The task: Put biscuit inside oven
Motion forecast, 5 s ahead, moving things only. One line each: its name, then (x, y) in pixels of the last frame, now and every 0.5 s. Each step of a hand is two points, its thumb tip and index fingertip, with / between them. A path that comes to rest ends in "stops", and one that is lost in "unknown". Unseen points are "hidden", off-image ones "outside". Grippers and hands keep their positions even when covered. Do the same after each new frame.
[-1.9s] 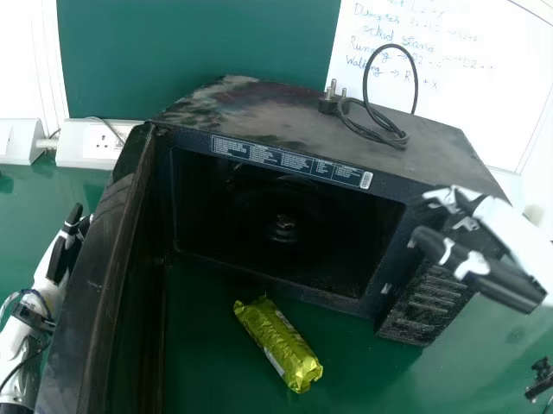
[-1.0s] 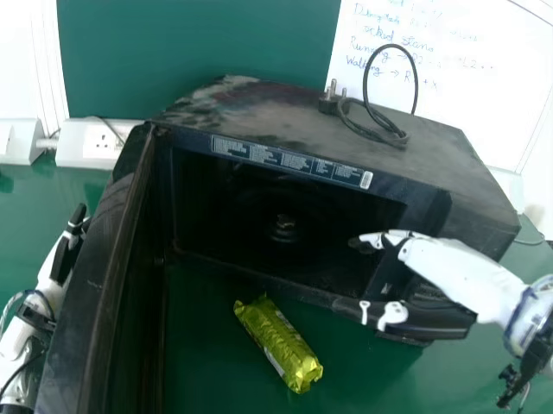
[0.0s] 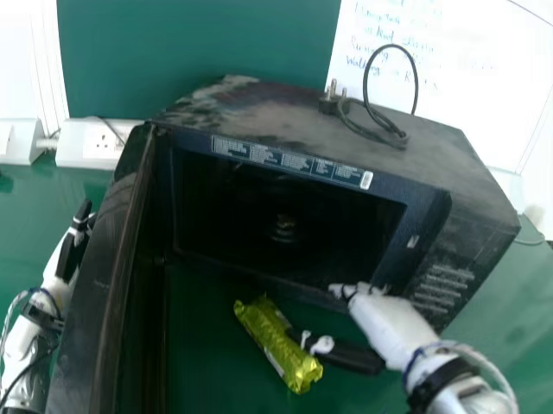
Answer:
black microwave oven door: (119, 295) (124, 295) (129, 295) (133, 296) (135, 296) stops
left robot hand: (88, 200)/(103, 215) (89, 201)/(106, 214) (90, 199)/(110, 213) (89, 196)/(114, 211) (90, 195)/(115, 210) stops
right robot hand: (287, 332)/(328, 290) (264, 345)/(302, 301) (249, 353)/(286, 311) (255, 352)/(292, 319) (262, 349)/(302, 321) (261, 354)/(304, 324) (257, 364)/(301, 329) (256, 363)/(296, 325) (262, 358)/(295, 325) (266, 343)/(297, 319) (267, 339)/(298, 319)

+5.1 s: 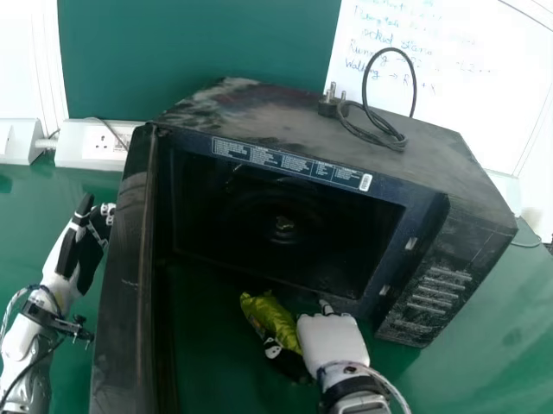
yellow-green biscuit packet: (281, 336) (279, 334) (283, 308) (289, 265) (277, 235) (271, 221) (267, 210) (263, 209) (258, 215) (257, 220) (257, 221)
black microwave oven door: (138, 297) (139, 297) (144, 297) (145, 297) (145, 297) (150, 296) (155, 296) (159, 296) (161, 296) stops
left robot hand: (90, 194)/(118, 210) (91, 195)/(119, 210) (91, 195)/(122, 213) (92, 195)/(123, 212) (91, 195)/(123, 212) (91, 196)/(126, 213) (92, 196)/(130, 214) (93, 197)/(132, 215) stops
right robot hand: (267, 338)/(298, 319) (266, 332)/(296, 316) (269, 303)/(302, 291) (278, 260)/(310, 248) (267, 231)/(296, 218) (262, 218)/(289, 206) (259, 209)/(285, 196) (255, 219)/(283, 200) (250, 242)/(282, 212) (256, 271)/(286, 226) (276, 273)/(316, 211)

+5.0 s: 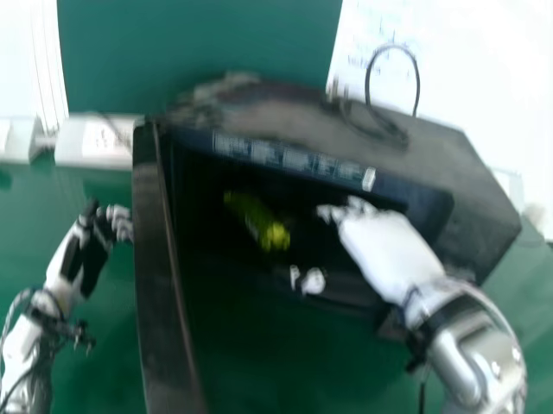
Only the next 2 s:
black microwave oven door: (163, 296) (231, 287) (276, 253) (288, 236) (289, 235)
left robot hand: (95, 200)/(134, 216) (118, 217)/(156, 234) (138, 239)/(159, 232) (156, 255)/(169, 233) (157, 257)/(173, 232)
right robot hand: (276, 273)/(316, 211) (394, 198)/(418, 125) (484, 114)/(483, 96) outside outside

